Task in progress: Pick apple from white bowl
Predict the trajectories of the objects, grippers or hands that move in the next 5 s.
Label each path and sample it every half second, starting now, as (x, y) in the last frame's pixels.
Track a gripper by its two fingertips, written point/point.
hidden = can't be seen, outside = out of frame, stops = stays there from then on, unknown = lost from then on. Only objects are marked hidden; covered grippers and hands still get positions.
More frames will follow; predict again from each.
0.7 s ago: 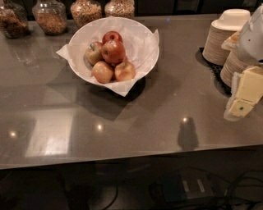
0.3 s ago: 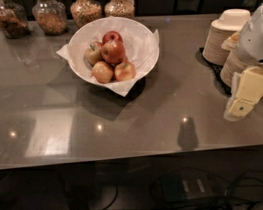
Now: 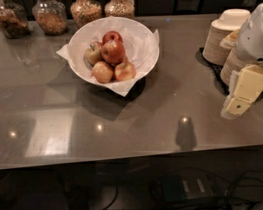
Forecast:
robot gripper: (227, 116)/(221, 44) (205, 101)/(207, 36) (180, 86)/(190, 28) (156, 73)/(171, 22) (136, 65)/(155, 19) (123, 63)/(143, 20) (113, 61)/(132, 24) (107, 61)/(122, 30) (104, 63)/(118, 34) (103, 64)/(116, 38) (105, 62)/(115, 41)

